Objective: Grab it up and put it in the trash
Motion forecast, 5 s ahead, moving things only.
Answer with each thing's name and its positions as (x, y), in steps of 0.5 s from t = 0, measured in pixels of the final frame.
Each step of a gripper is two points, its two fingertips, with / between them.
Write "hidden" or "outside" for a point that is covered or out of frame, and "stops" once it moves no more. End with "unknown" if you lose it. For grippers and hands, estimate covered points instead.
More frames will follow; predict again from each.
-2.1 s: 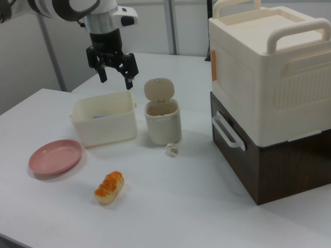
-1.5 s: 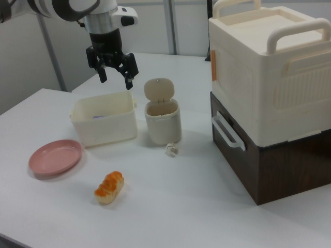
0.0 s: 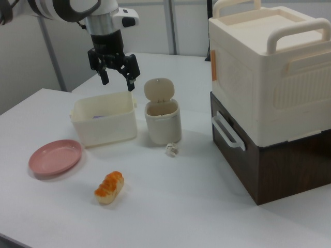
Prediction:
gripper: (131, 90)/(108, 84) (132, 92)/(109, 86) (133, 92)/(110, 87) (136, 93)/(112, 89) (156, 105)/(136, 106) (172, 116)/(157, 122) (180, 125)/(166, 132) (176, 137)/(159, 144) (175, 137)/(159, 145) (179, 135)/(163, 144) (178, 143)/(162, 153)

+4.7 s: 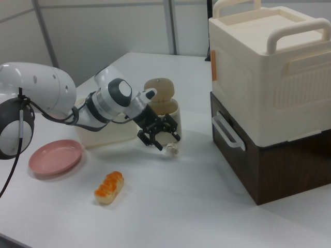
crumpled white paper ball: (172, 150) (172, 150) (172, 150) (172, 150) (173, 149) (175, 148) (174, 143) (166, 129) (158, 116) (154, 106) (156, 105)
gripper: (179, 139)/(163, 148) (178, 143)/(163, 153) (181, 145)/(165, 155) (181, 146)/(167, 155) (180, 148)/(169, 154) (176, 152)/(175, 153) (177, 148)/(176, 149) (174, 142)/(172, 143) (160, 123)/(158, 124) (153, 111)/(152, 111) (154, 109)/(152, 109)

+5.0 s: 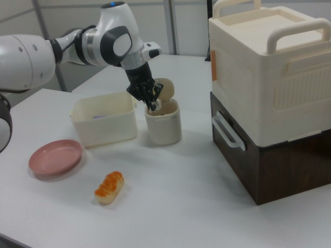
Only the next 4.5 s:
crumpled white paper ball: (156, 105) (158, 104) (160, 103) (162, 102) hidden hidden hidden hidden hidden hidden
gripper: (154, 109)/(152, 109) (157, 107)/(155, 106) (158, 107)/(157, 107) (161, 107)/(156, 105) (165, 105)/(153, 103) (167, 107)/(148, 109) (161, 103)/(138, 102) (160, 105)/(136, 101) (155, 89)/(131, 84) (141, 91)/(118, 85)

